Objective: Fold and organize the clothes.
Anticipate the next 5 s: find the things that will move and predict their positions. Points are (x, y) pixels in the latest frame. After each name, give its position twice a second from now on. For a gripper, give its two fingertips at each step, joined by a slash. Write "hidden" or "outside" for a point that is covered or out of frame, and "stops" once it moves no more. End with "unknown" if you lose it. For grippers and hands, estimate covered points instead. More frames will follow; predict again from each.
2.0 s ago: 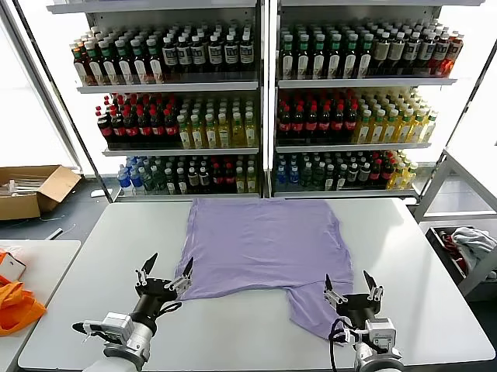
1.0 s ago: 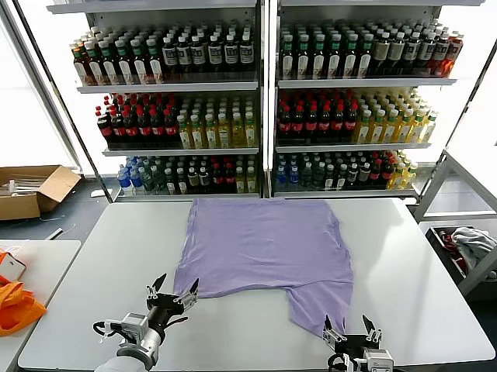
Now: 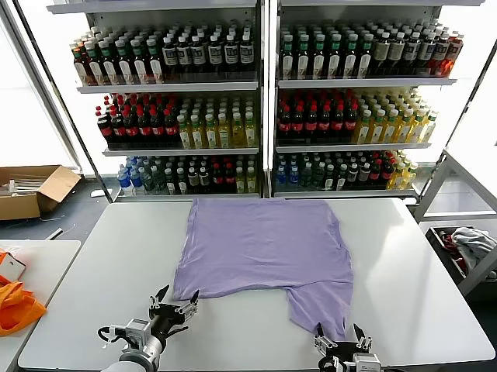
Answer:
purple T-shirt: (270, 253) (271, 252) (271, 251) (266, 243) (264, 232) stops
robot's left gripper: (173, 287)/(198, 290) (186, 293)/(193, 294) (189, 286)/(191, 286) (181, 259)/(183, 259) (189, 241)/(191, 241) (195, 236)/(197, 236) (195, 231)/(200, 232) (177, 238)/(199, 240) (166, 251)/(195, 254) (167, 250)/(196, 252) (172, 247)/(200, 249)
robot's right gripper: (347, 328)/(319, 327) (335, 327)/(326, 326) (331, 305)/(329, 305) (335, 271)/(332, 271) (330, 243)/(328, 243) (326, 237)/(324, 237) (336, 228)/(319, 227) (355, 240)/(325, 237) (366, 257)/(334, 254) (365, 263)/(334, 261) (364, 262)/(334, 261)

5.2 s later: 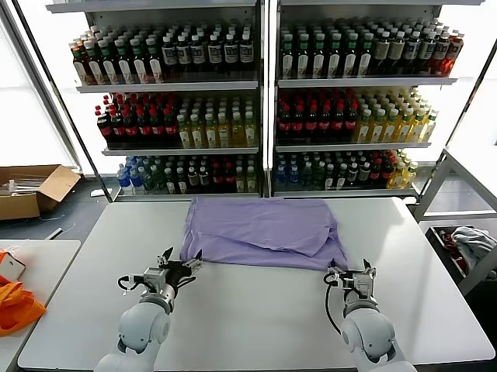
purple T-shirt: (263, 232) (263, 232) (265, 240) (267, 247) (269, 254) (270, 265) (271, 276) (273, 287) stops
robot's left gripper: (174, 248)/(202, 250) (184, 256)/(199, 257) (189, 257)/(190, 257) (184, 257)/(186, 257) (183, 278)/(184, 278) (185, 310)/(187, 311) (183, 319)/(185, 319) (184, 320)/(189, 321) (148, 280)/(176, 282) (157, 234)/(191, 243) (183, 229)/(210, 236)
robot's right gripper: (359, 263)/(331, 262) (346, 266)/(335, 266) (340, 270)/(338, 270) (347, 273)/(344, 273) (354, 293)/(351, 293) (359, 310)/(356, 311) (360, 327)/(357, 327) (372, 328)/(354, 328) (403, 289)/(364, 286) (383, 219)/(350, 221) (349, 196)/(322, 199)

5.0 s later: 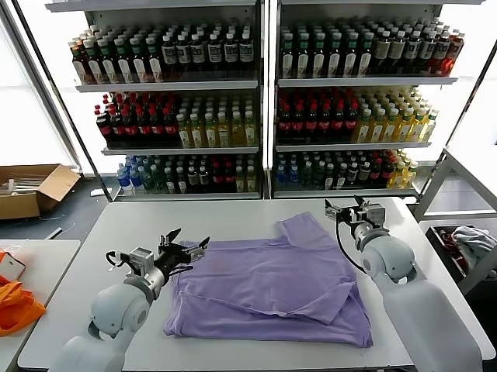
purple T-shirt: (273, 288) (273, 288) (272, 288) (272, 288) (270, 289) (269, 289) (267, 292) (265, 295) (267, 301) (270, 305) (271, 307)
robot's left gripper: (183, 229)/(210, 236) (177, 234)/(202, 239) (171, 239)/(196, 243) (175, 245)/(196, 248) (187, 250)/(193, 251) (194, 249)/(195, 249) (186, 238)/(188, 238) (185, 251)/(187, 251) (186, 266)/(188, 267) (189, 280)/(191, 281) (185, 280)/(189, 282)
robot's right gripper: (349, 196)/(322, 199) (333, 204)/(308, 207) (322, 213)/(298, 216) (319, 221)/(298, 224) (314, 228)/(307, 229) (313, 228)/(312, 228) (316, 211)/(314, 211) (329, 232)/(327, 232) (350, 261)/(348, 261) (349, 285)/(347, 285) (348, 297)/(342, 297)

